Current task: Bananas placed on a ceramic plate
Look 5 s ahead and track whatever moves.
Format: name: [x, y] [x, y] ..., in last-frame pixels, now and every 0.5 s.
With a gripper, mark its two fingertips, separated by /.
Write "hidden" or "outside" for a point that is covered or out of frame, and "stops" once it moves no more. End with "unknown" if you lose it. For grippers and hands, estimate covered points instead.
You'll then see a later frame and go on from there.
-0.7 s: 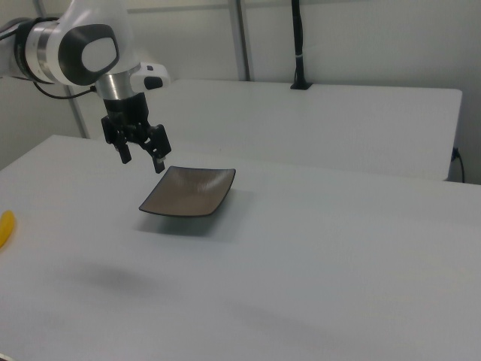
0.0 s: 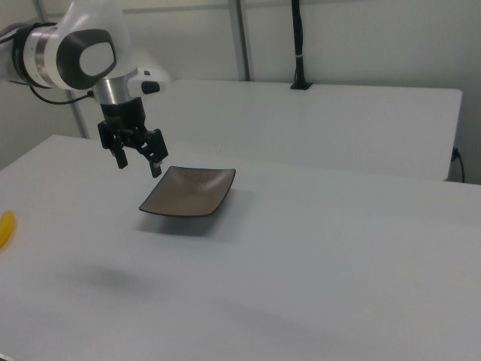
gripper: [158, 176]/[127, 168] [160, 173]/[129, 165] [160, 173]/[129, 165] [146, 172]/[114, 166] [96, 175]/[63, 171] [45, 187]/[10, 184] [20, 203]/outside [11, 229]/outside [12, 241]/outside [6, 243]/outside [7, 235]/outside

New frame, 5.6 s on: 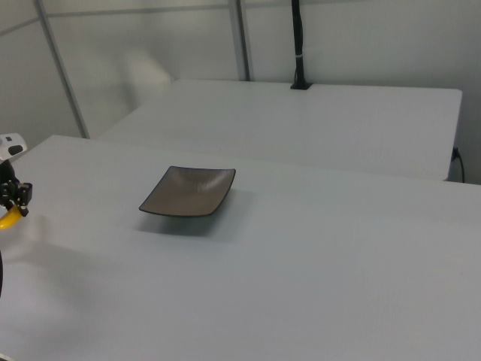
yellow banana: [12, 214] [40, 205] [76, 195] [117, 186] [154, 179] [165, 186] [177, 194] [181, 195] stops
gripper: [24, 214]/[14, 214] [50, 204]/[39, 205] [89, 196]/[79, 197] [142, 184]/[132, 185] [168, 175]/[158, 176] [185, 175]/[164, 176] [186, 172]/[157, 173] [168, 178]/[139, 175] [155, 171]/[124, 164] [154, 169]/[123, 160] [153, 175]/[121, 167]

